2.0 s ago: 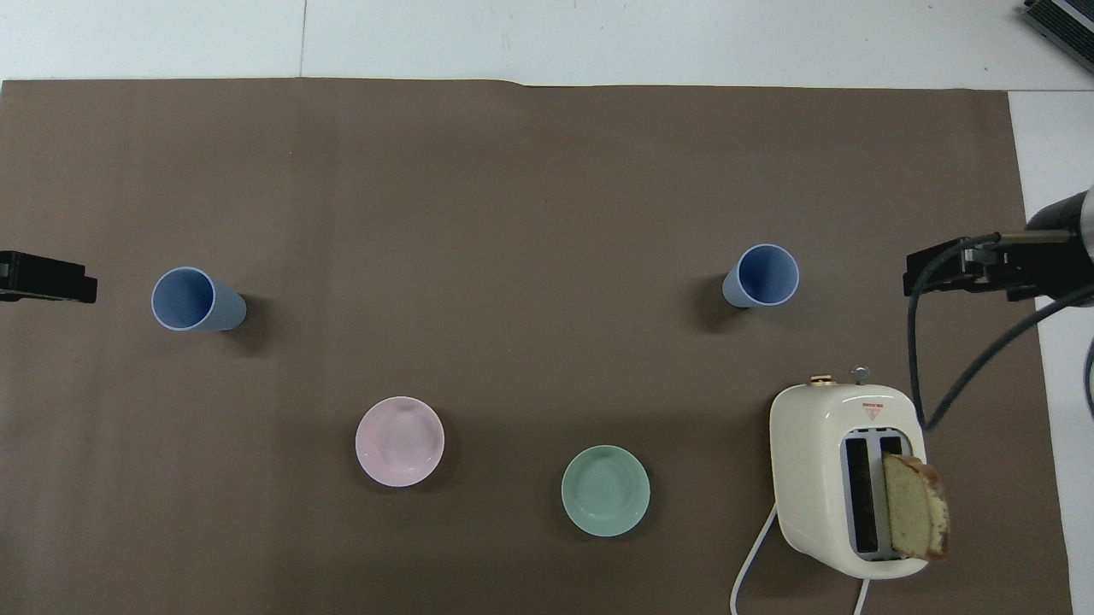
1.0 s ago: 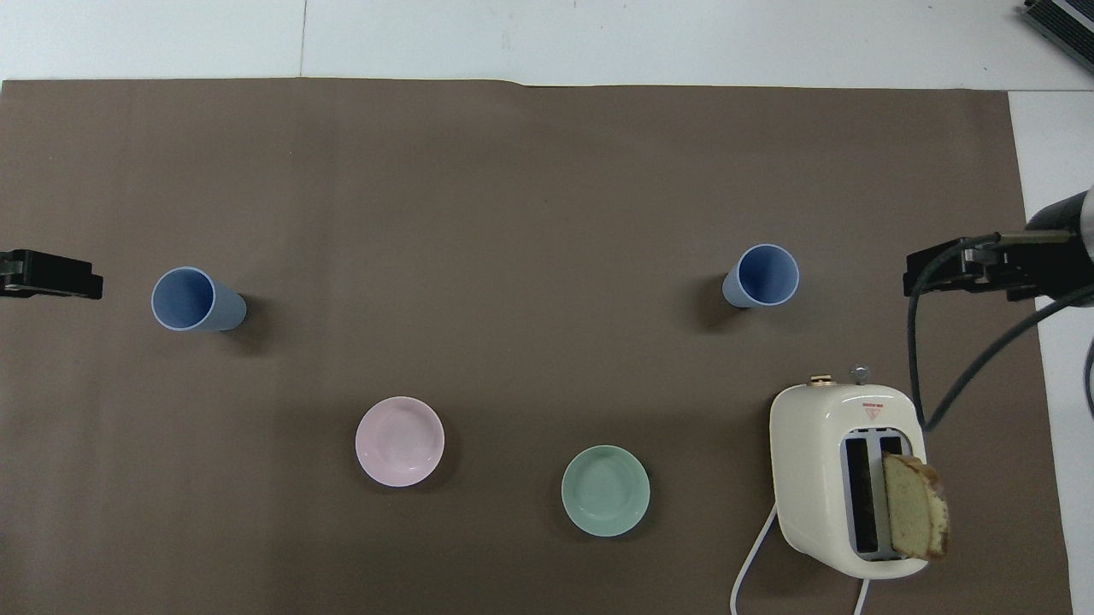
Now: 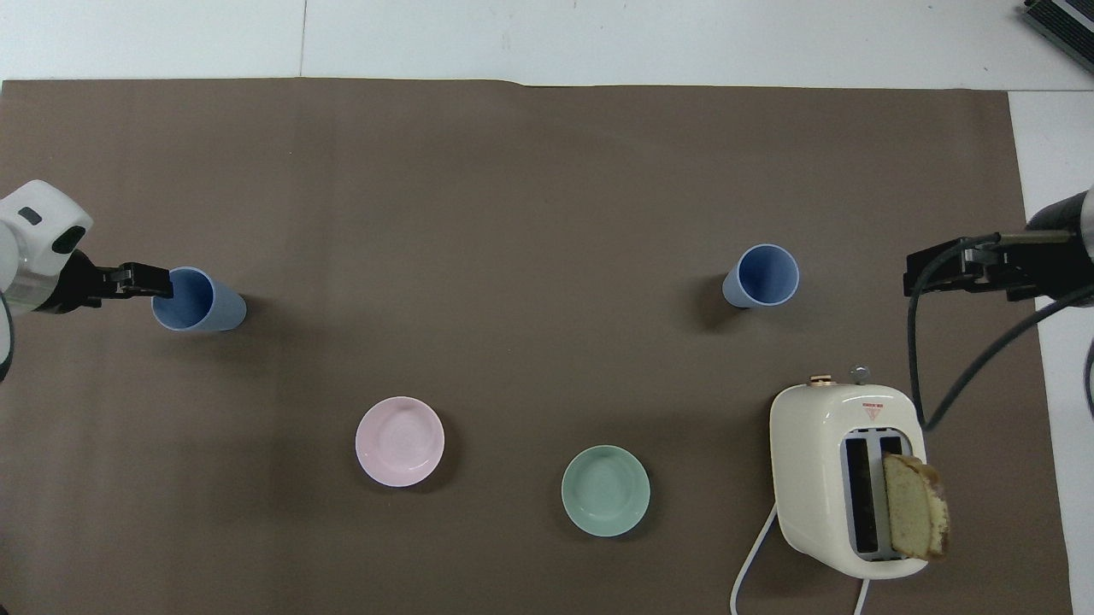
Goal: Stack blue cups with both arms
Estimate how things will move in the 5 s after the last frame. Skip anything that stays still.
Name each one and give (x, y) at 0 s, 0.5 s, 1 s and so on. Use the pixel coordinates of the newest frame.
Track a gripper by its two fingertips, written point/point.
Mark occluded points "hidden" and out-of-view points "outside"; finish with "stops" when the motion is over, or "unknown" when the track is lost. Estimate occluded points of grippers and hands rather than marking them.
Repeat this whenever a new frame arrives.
blue cup: (197, 301) (197, 301) (192, 282) (232, 235) (360, 226) (474, 262) (508, 286) (511, 297) stops
robot's left gripper: (164, 289)/(95, 298) (185, 295)/(128, 304) (166, 295)/(162, 296) (169, 225)/(165, 226) (338, 235)/(334, 237) (465, 272)/(461, 273) (488, 295)/(484, 296) (495, 295)/(476, 300) (447, 235)/(382, 259) (309, 219)/(235, 238) (208, 252)/(127, 247)
robot's right gripper: (1008, 289)/(910, 285) (1008, 289)/(910, 285) (1008, 289)/(910, 285) (1008, 289)/(910, 285) (1008, 289)/(910, 285) (1008, 289)/(910, 285) (1008, 289)/(910, 285) (1006, 288)/(909, 285) (946, 288)/(861, 284) (884, 278)/(813, 274) (852, 275)/(788, 271)

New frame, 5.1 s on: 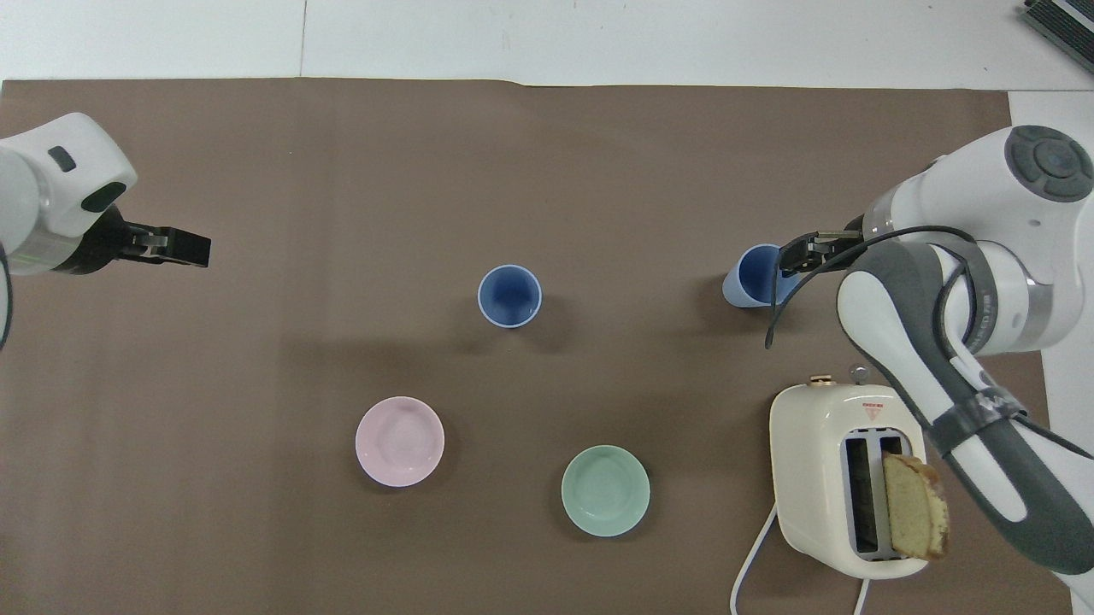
blue cup: (761, 277) (761, 277) (763, 274) (738, 259) (695, 239) (611, 255) (543, 271) (507, 284) stops
robot's left gripper: (198, 256)/(116, 250) (137, 270)/(42, 259) (89, 283)/outside (94, 286)/outside (99, 298)/outside (99, 301)/outside stops
robot's right gripper: (849, 275)/(785, 271) (822, 284)/(766, 281) (786, 283)/(776, 283) (796, 266)/(793, 266) (721, 251)/(718, 250) (641, 266)/(638, 266) (578, 282)/(575, 282) (541, 294)/(539, 293) stops

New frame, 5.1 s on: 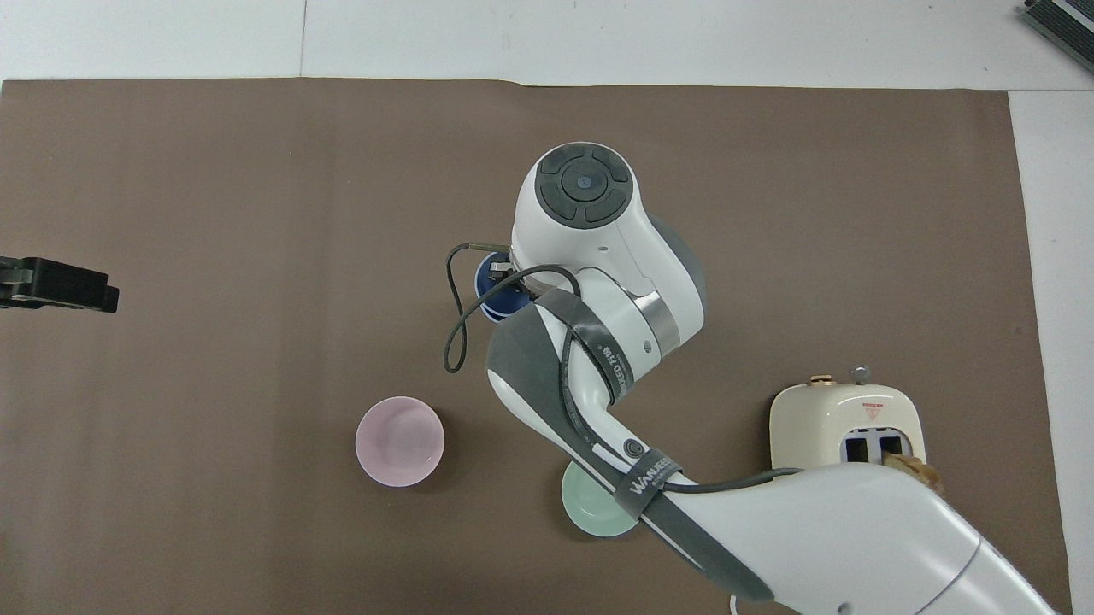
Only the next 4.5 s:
robot's right gripper: (539, 295)/(537, 294) (538, 293)/(536, 293) (542, 294)/(532, 293) (569, 294)/(536, 288) (667, 282)/(590, 270) (867, 223)/(780, 239) (962, 247)/(865, 261) (990, 280)/(888, 291) (1046, 298)/(945, 297) (1052, 302)/(949, 301)

